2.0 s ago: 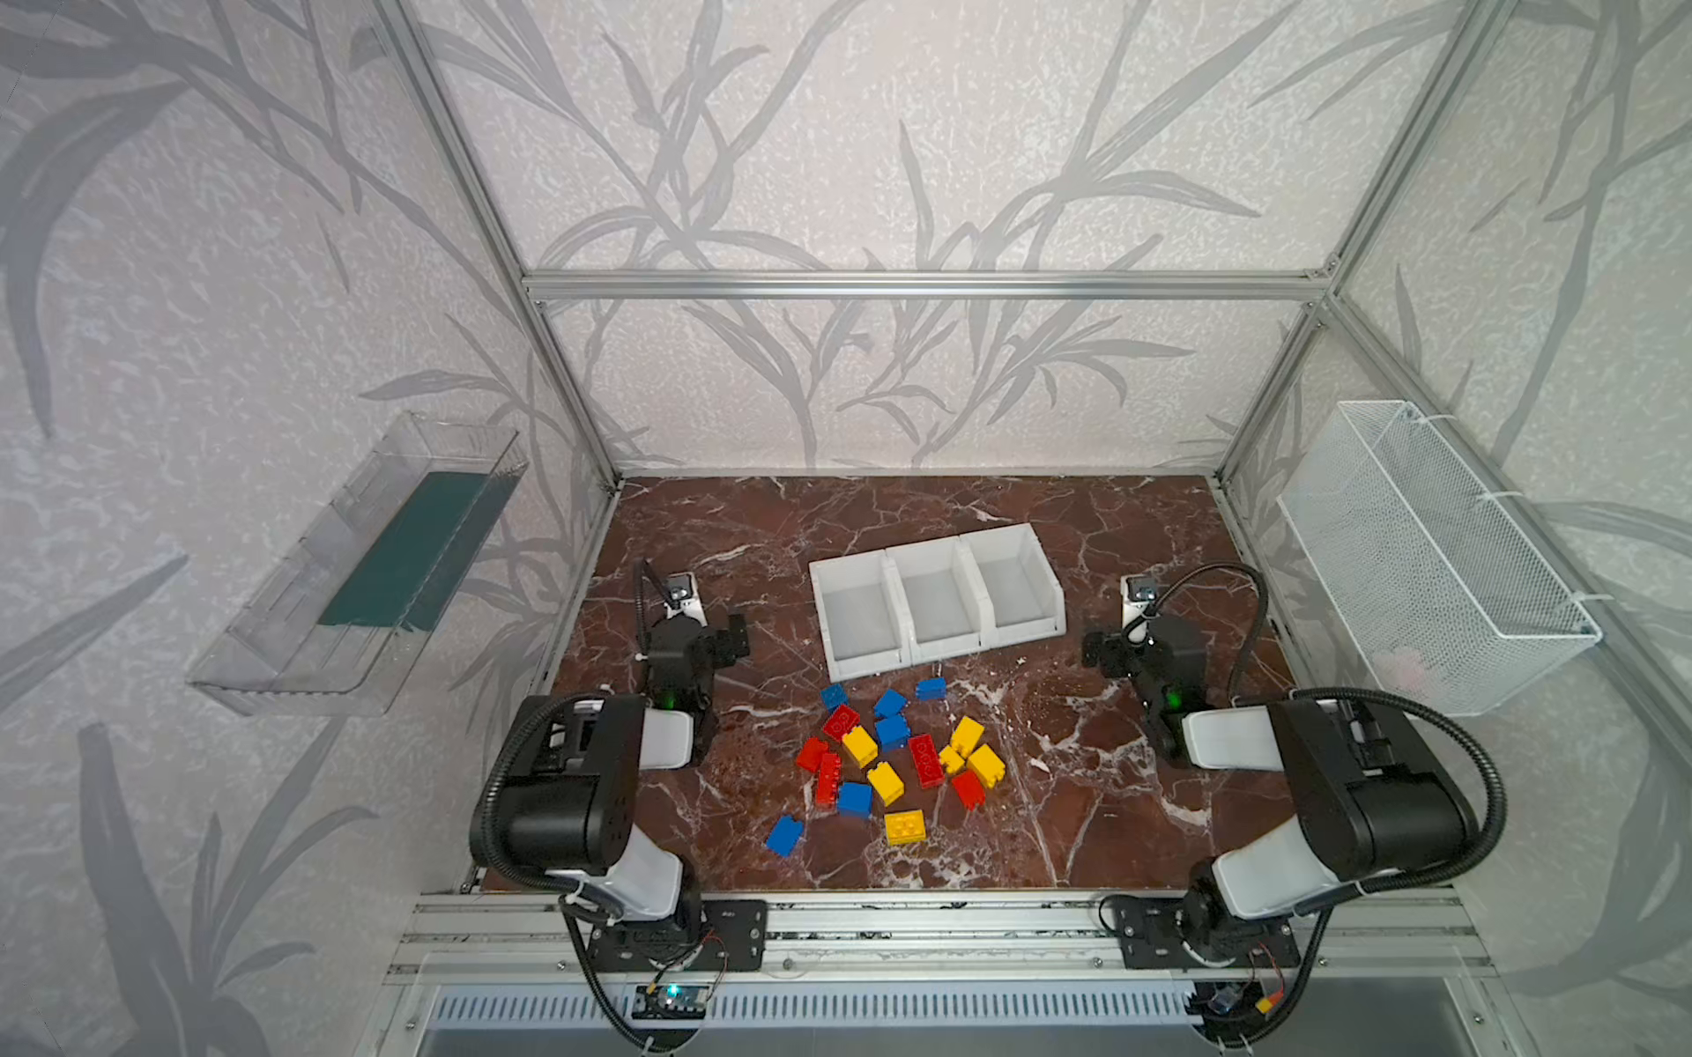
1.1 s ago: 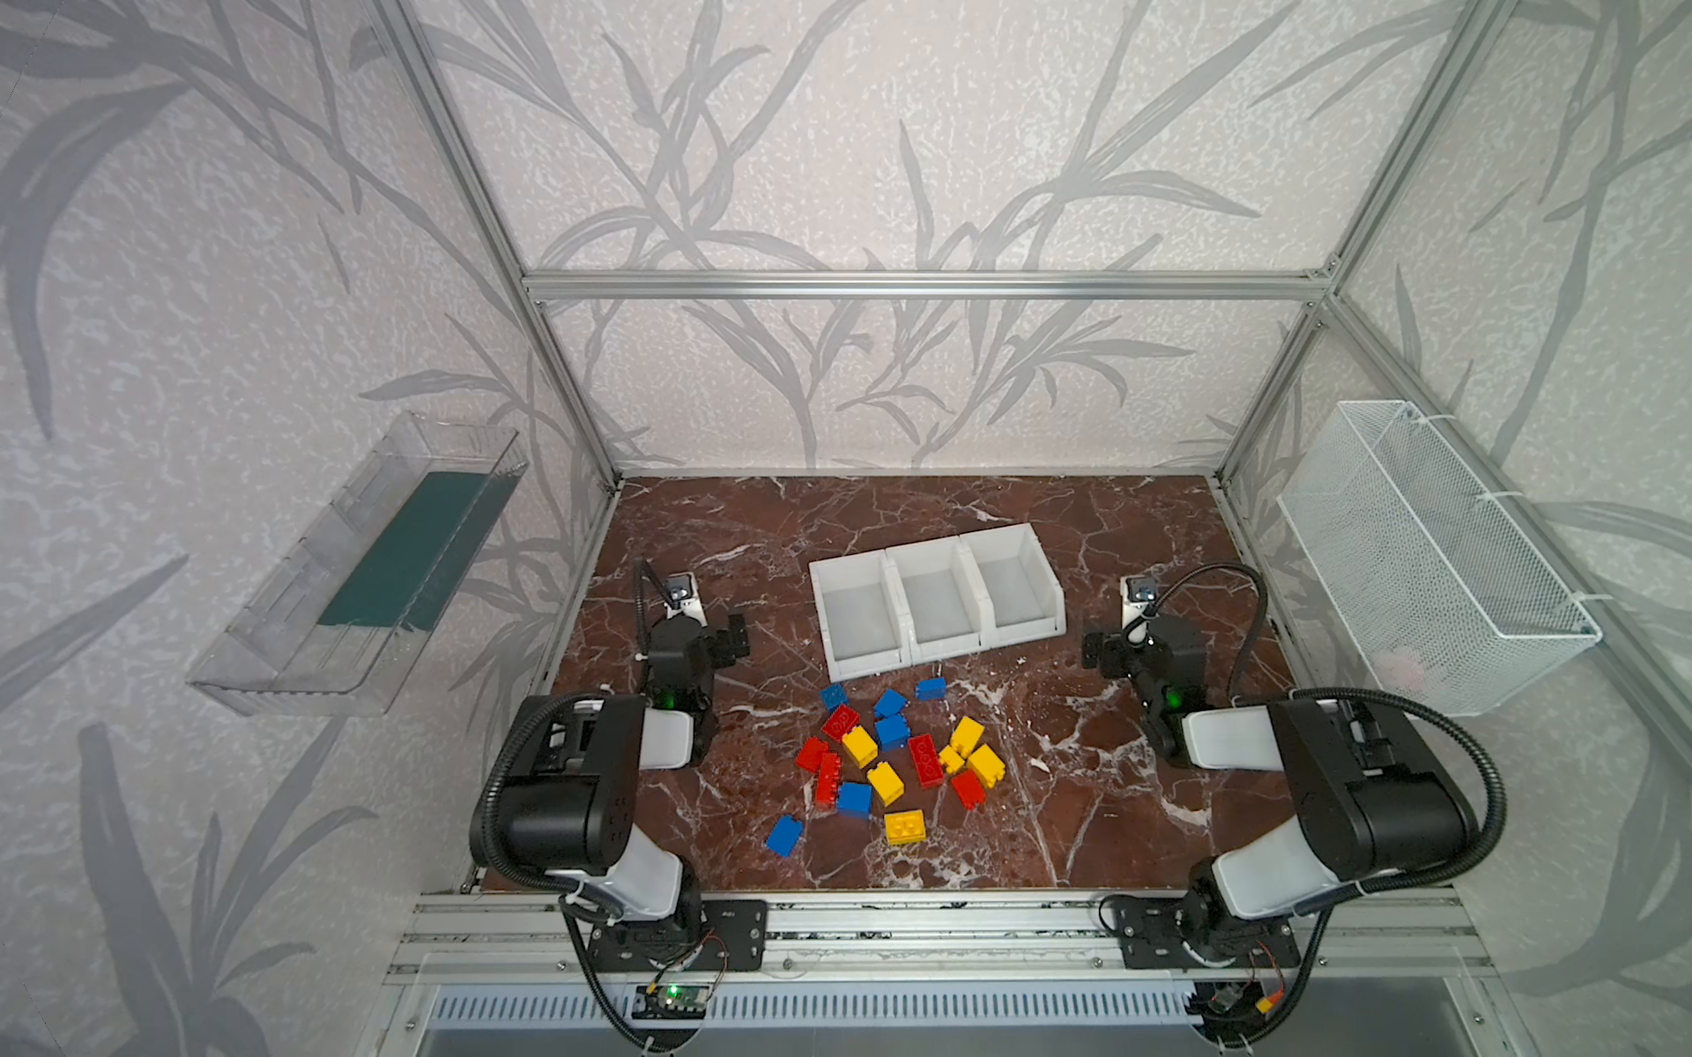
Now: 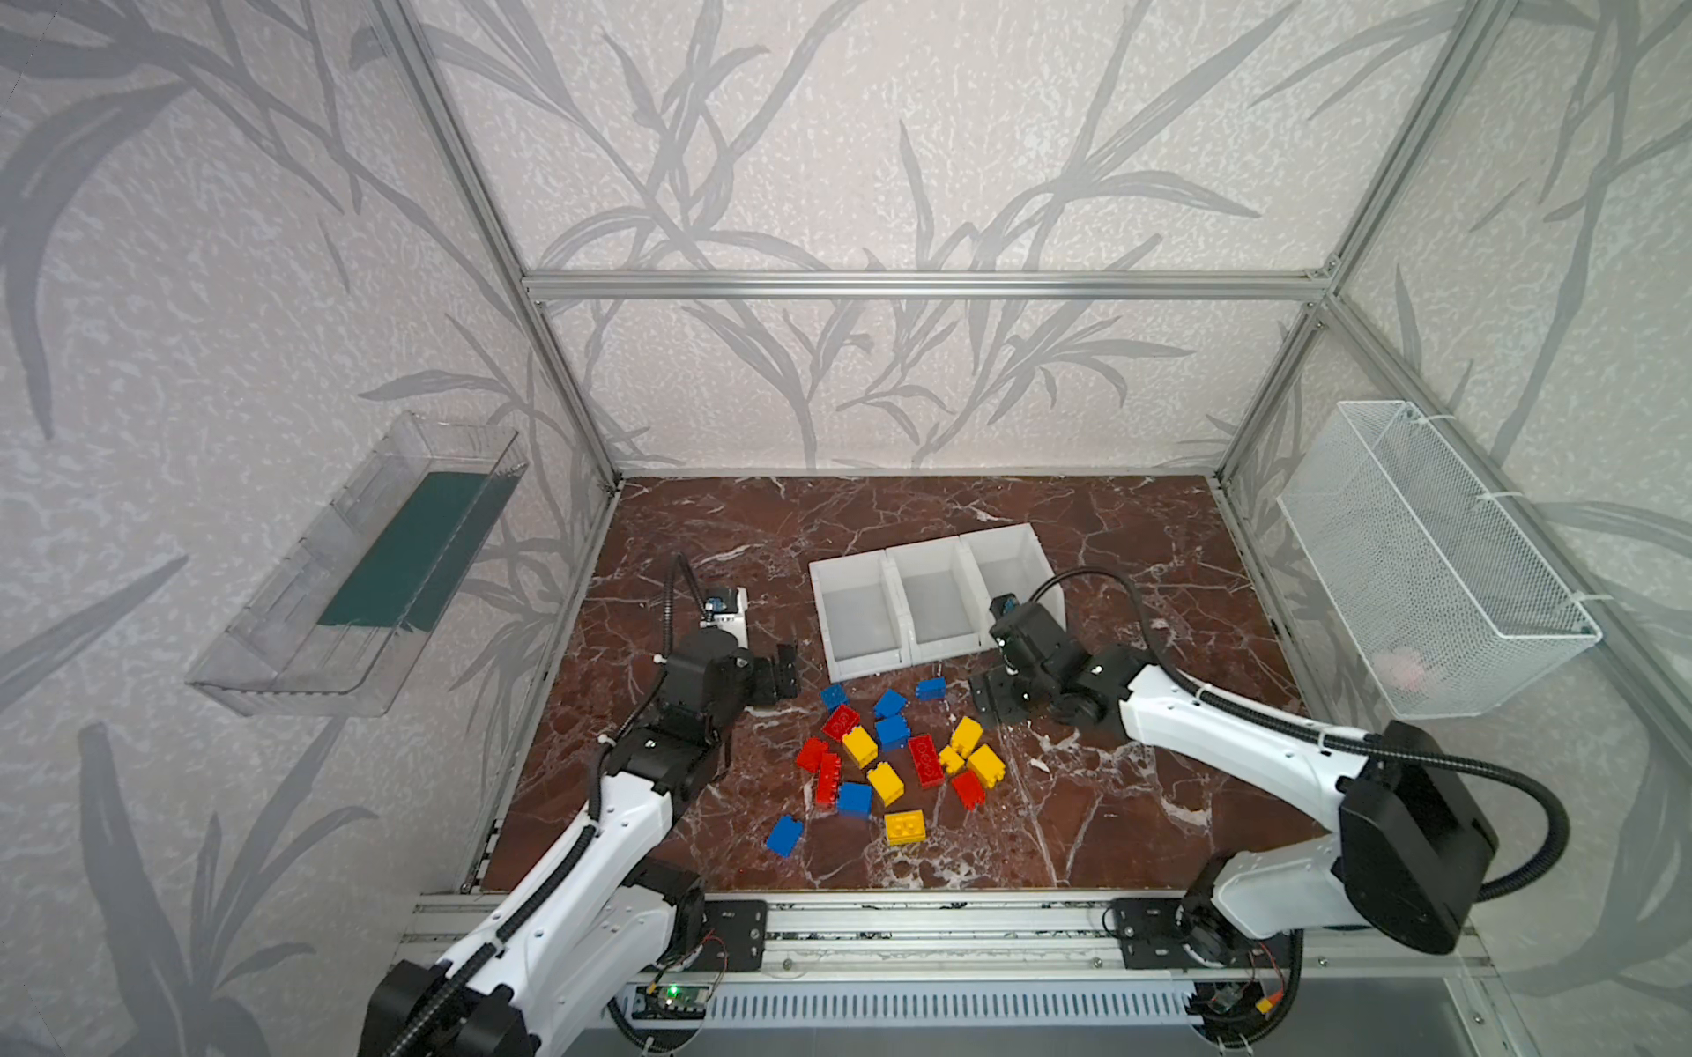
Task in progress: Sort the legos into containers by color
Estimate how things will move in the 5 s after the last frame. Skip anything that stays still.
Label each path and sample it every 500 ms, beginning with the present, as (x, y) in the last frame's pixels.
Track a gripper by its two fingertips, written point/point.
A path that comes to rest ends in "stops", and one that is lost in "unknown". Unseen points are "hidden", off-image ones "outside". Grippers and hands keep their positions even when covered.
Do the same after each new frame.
yellow lego brick: (968, 735) (968, 735) (968, 735) hidden (962, 706) (1017, 587) (1008, 608) stops
robot's left gripper: (731, 643)/(795, 642) (747, 664)/(810, 663) (755, 666)/(817, 666) (759, 668)/(821, 669) (756, 667)/(819, 667) (754, 672)/(816, 670) (763, 679)/(821, 680) (769, 682)/(824, 683) (785, 693)/(837, 700) (853, 704)/(900, 726) (873, 711)/(915, 740)
robot's right gripper: (974, 698)/(1030, 681) (942, 721)/(989, 711) (950, 725)/(988, 721) (955, 734)/(978, 732) (947, 698)/(966, 694) (1007, 564)/(1026, 563) (997, 583)/(1023, 582) (995, 578)/(1026, 577) (1011, 595)/(1044, 594) (1039, 633)/(1074, 634) (1052, 654)/(1087, 656)

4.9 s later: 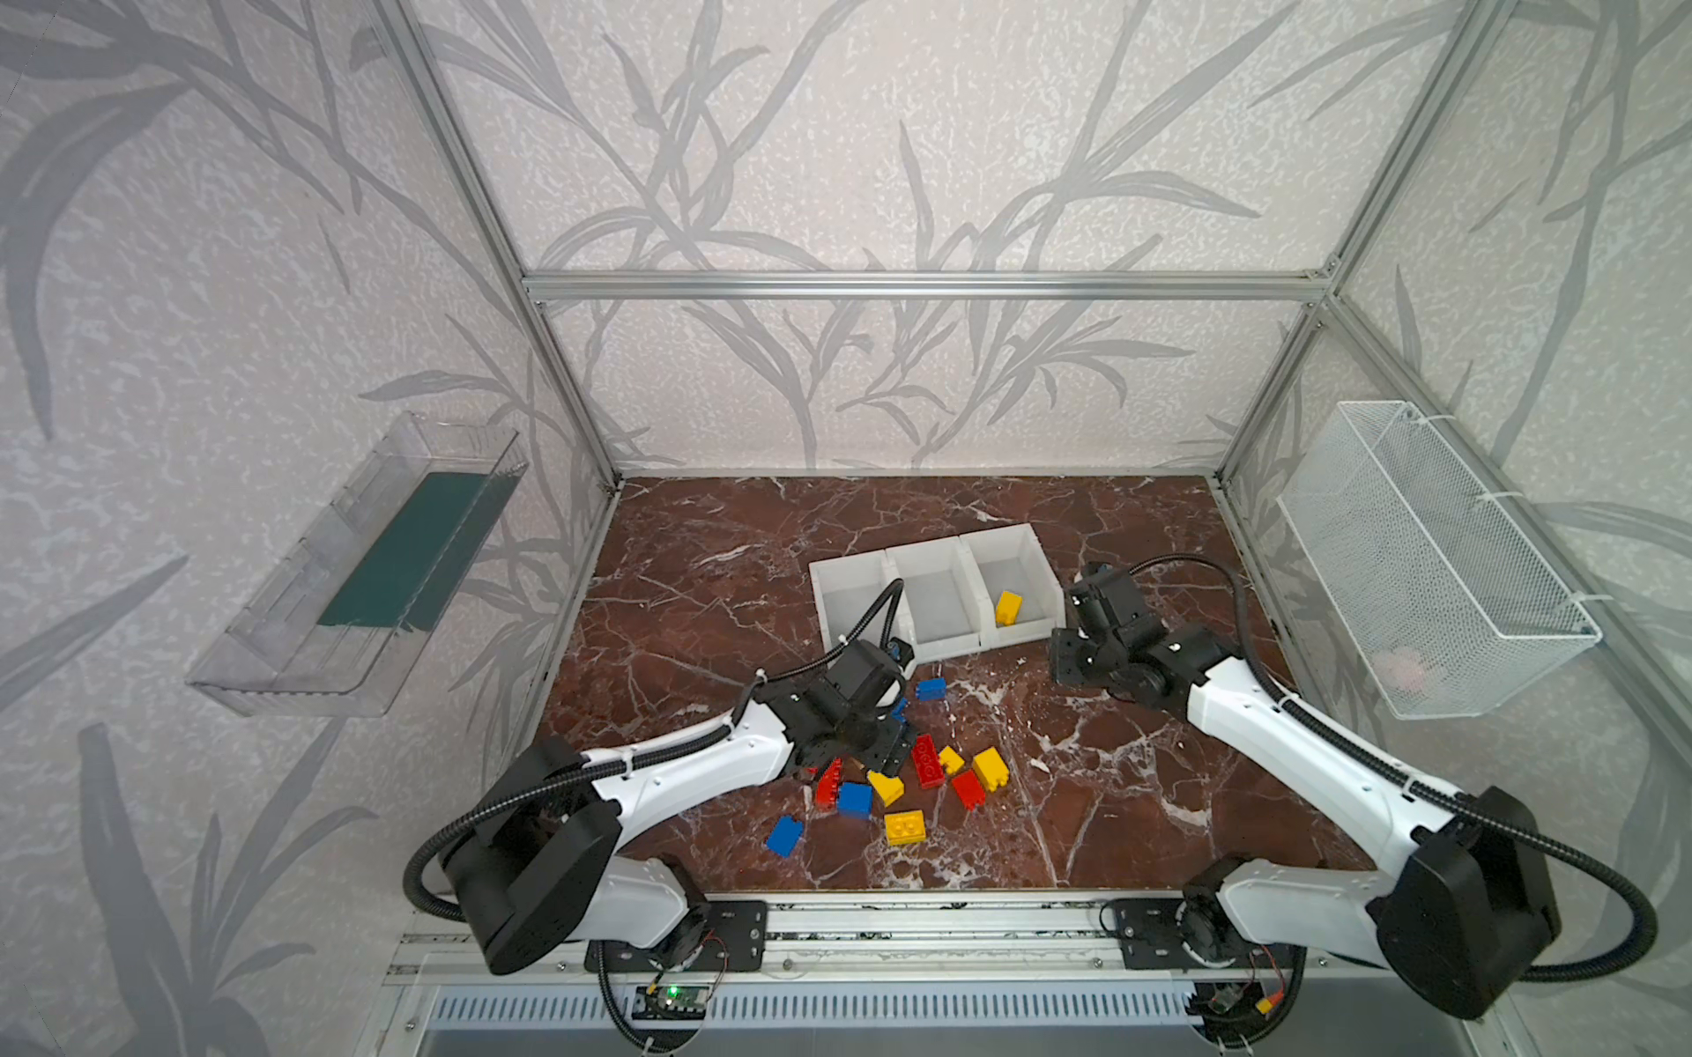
blue lego brick: (894, 729) hidden hidden hidden hidden hidden hidden (928, 584) (928, 584) hidden hidden
robot's left gripper: (871, 714)/(914, 742) (882, 714)/(912, 738) (891, 723)/(905, 735) (915, 681)/(930, 692) (932, 587)/(947, 595) (924, 573)/(960, 587) (894, 582)/(935, 594) (820, 631)/(866, 638) (794, 664)/(841, 668) (790, 671)/(837, 674) (784, 678)/(831, 681)
robot's right gripper: (1051, 653)/(1086, 655) (1057, 654)/(1092, 658) (1066, 657)/(1100, 662) (1067, 655)/(1101, 658) (1068, 662)/(1101, 663) (1084, 683)/(1119, 685) (1035, 708)/(1066, 701) (946, 730)/(975, 715) (915, 750)/(944, 735) (913, 756)/(932, 746) (907, 744)/(924, 735)

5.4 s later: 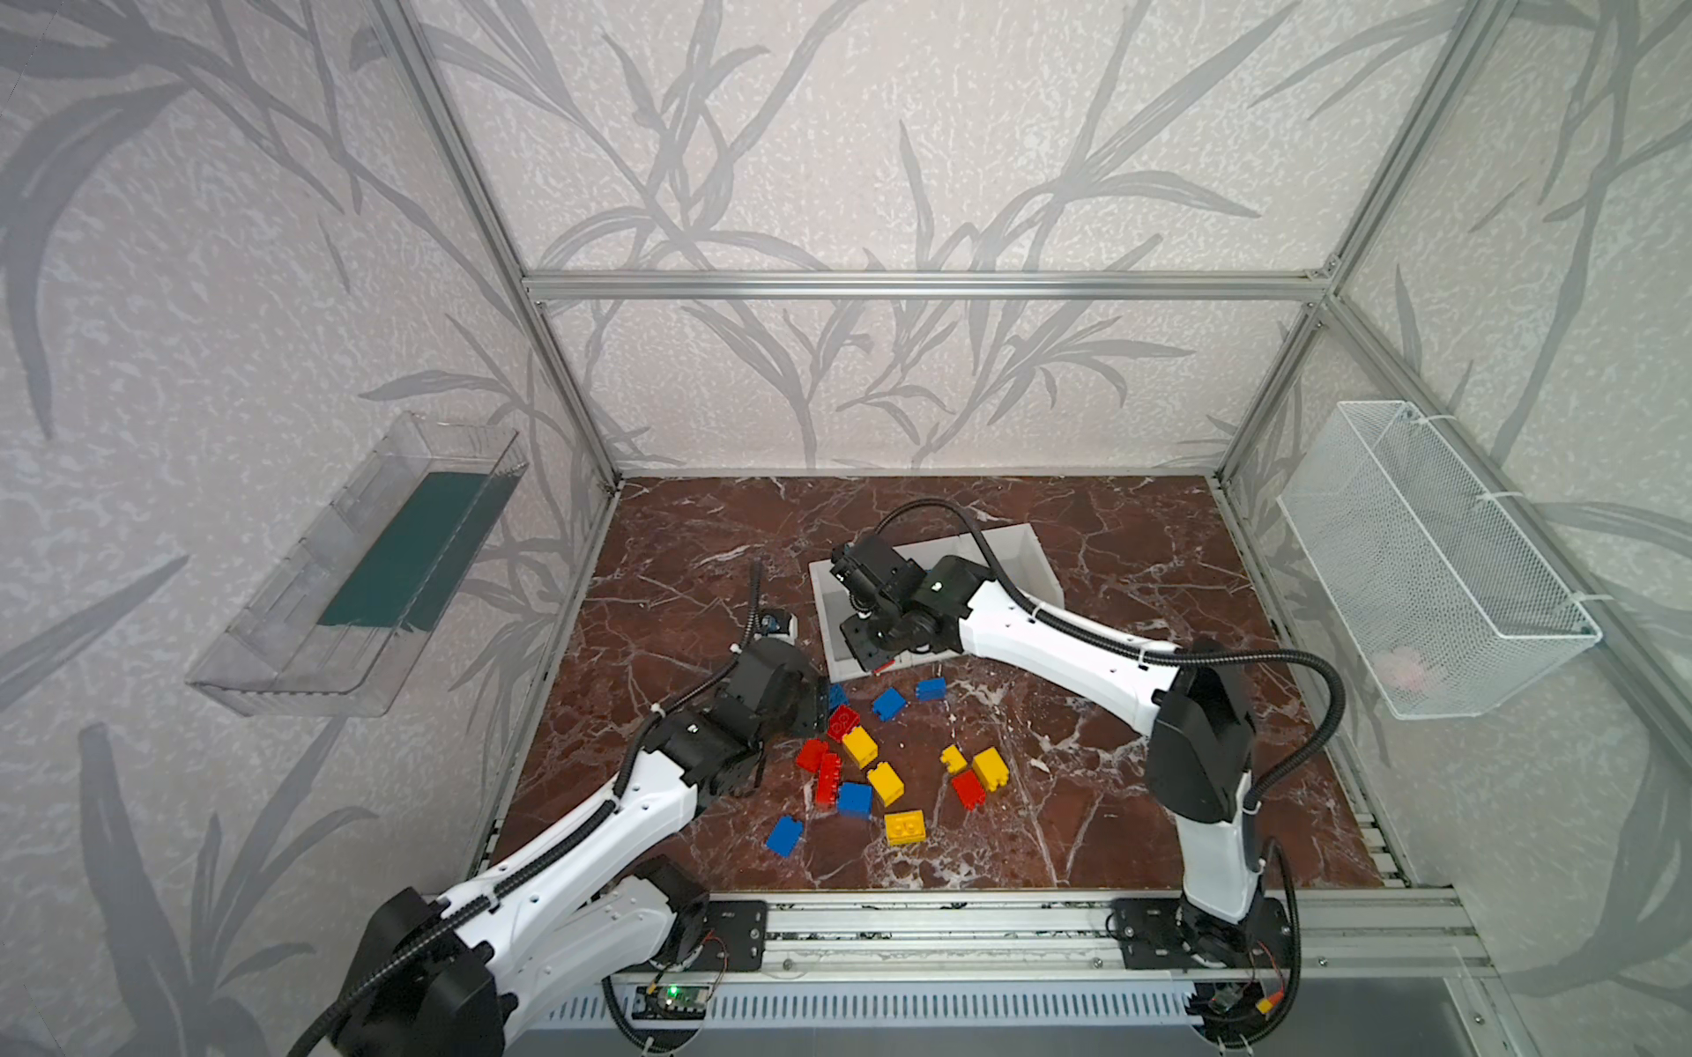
robot's left gripper: (779, 684)/(826, 686) (783, 697)/(829, 697) (789, 699)/(834, 699) (807, 713)/(849, 715) (844, 727)/(883, 735) (874, 738)/(906, 749) (866, 742)/(901, 758) (871, 747)/(895, 759) (901, 694)/(925, 706) (987, 579)/(1008, 590) (995, 546)/(1014, 554)
robot's right gripper: (858, 638)/(875, 628) (851, 612)/(874, 599) (848, 614)/(882, 596) (901, 643)/(939, 625) (956, 674)/(996, 662) (967, 680)/(1008, 671) (970, 685)/(1011, 677) (973, 688)/(1014, 681) (1007, 654)/(1051, 651) (1086, 651)/(1132, 653) (1093, 658)/(1140, 659)

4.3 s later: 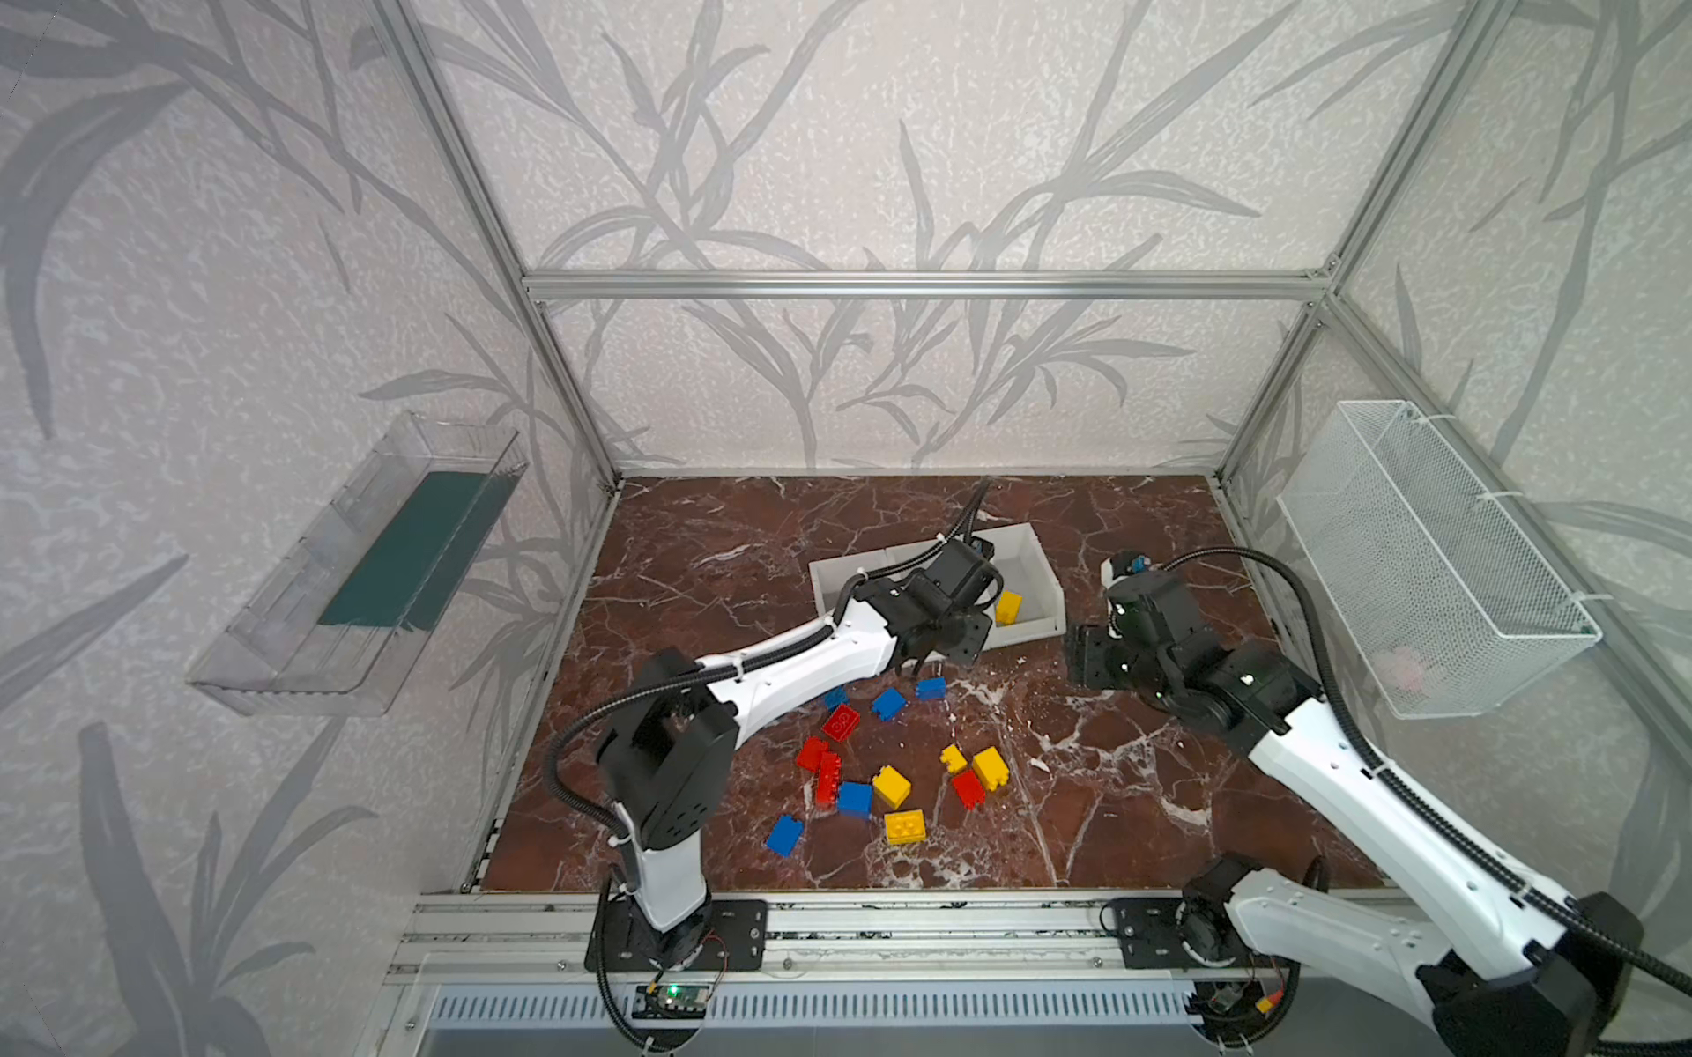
yellow lego brick: hidden hidden (1221, 830) (1221, 830) (1221, 830) (1225, 829) (1232, 827) (1227, 822) (1227, 822) (1206, 801) (1186, 781)
robot's left gripper: (956, 617)/(979, 628) (1004, 548)/(1022, 555) (974, 565)/(995, 572) (922, 594)/(946, 602) (894, 622)/(919, 629) (891, 626)/(917, 633) (883, 633)/(908, 640) (879, 636)/(904, 643) stops
robot's right gripper: (1066, 642)/(1111, 643) (1094, 658)/(1141, 659) (1105, 671)/(1152, 677) (1147, 731)/(1199, 758) (1179, 787)/(1232, 836) (1175, 792)/(1220, 839) (1136, 781)/(1176, 823) (1204, 762)/(1253, 820) (1209, 788)/(1250, 844) (1198, 789)/(1222, 819) (1178, 773)/(1205, 799)

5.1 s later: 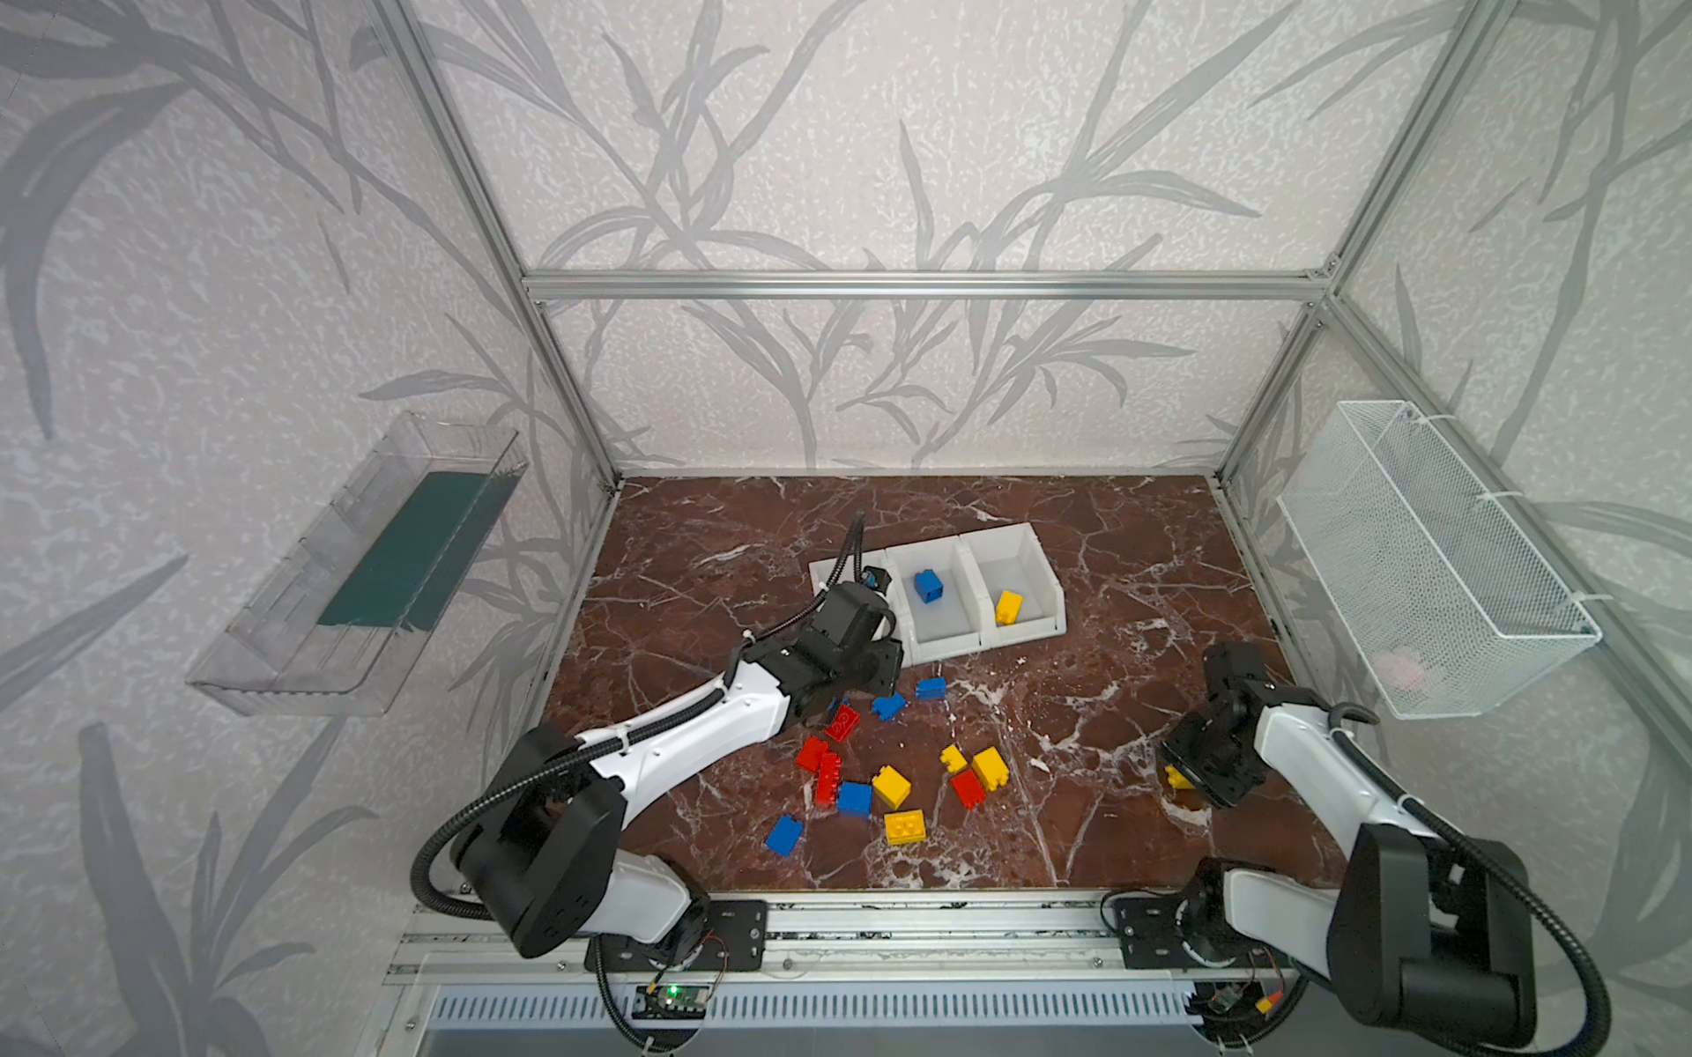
yellow lego brick: (1182, 777) hidden (1020, 584) stops
red lego brick: (838, 724) (838, 724) (838, 724) hidden hidden hidden hidden hidden hidden hidden (865, 641)
robot's left gripper: (879, 649)/(904, 656) (855, 645)/(880, 650) (837, 649)/(863, 653) (822, 667)/(852, 671) (816, 700)/(851, 705) (831, 719)/(864, 727) (848, 723)/(866, 729) (864, 647)/(882, 652) (854, 620)/(871, 622) (848, 612)/(881, 616) (835, 608)/(870, 610)
robot's right gripper: (1166, 763)/(1194, 787) (1074, 635)/(1101, 649) (1009, 577)/(1041, 589) (1014, 574)/(1054, 588) (1043, 625)/(1086, 638) (1052, 650)/(1095, 665) (1052, 653)/(1096, 670) (1064, 659)/(1107, 677) (1077, 680)/(1120, 698) stops

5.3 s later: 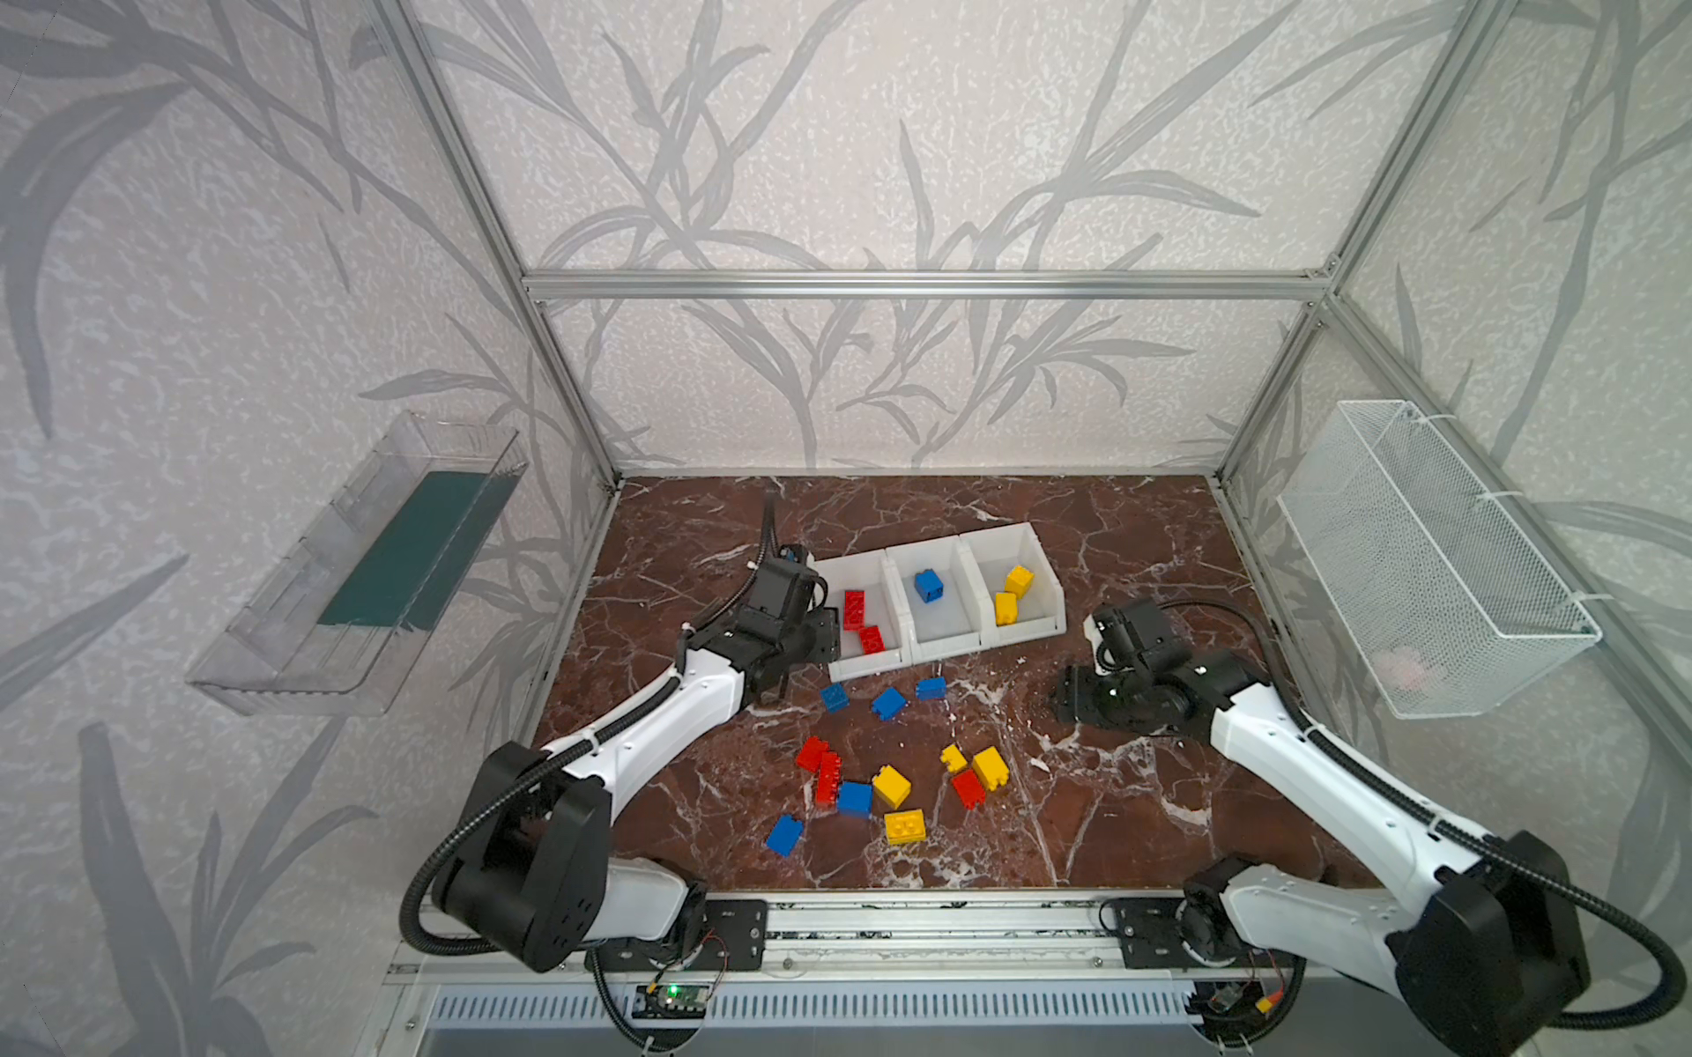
yellow lego brick: (989, 769) (989, 769) (989, 769) hidden hidden hidden (1027, 584) (1031, 605) stops
robot's left gripper: (802, 627)/(839, 626) (775, 643)/(813, 639) (770, 656)/(808, 650) (770, 659)/(808, 652) (770, 662)/(808, 655) (766, 673)/(803, 665) (773, 689)/(809, 681) (778, 692)/(813, 684) (799, 706)/(833, 699) (819, 738)/(852, 738) (826, 753)/(850, 753)
robot's right gripper: (1047, 704)/(1091, 710) (993, 746)/(1035, 741) (972, 759)/(1011, 750) (980, 771)/(999, 765) (979, 738)/(998, 732) (1017, 566)/(1036, 566) (1011, 573)/(1037, 572) (1007, 566)/(1044, 566) (1021, 612)/(1060, 613) (1061, 690)/(1101, 698) (1061, 693)/(1101, 702)

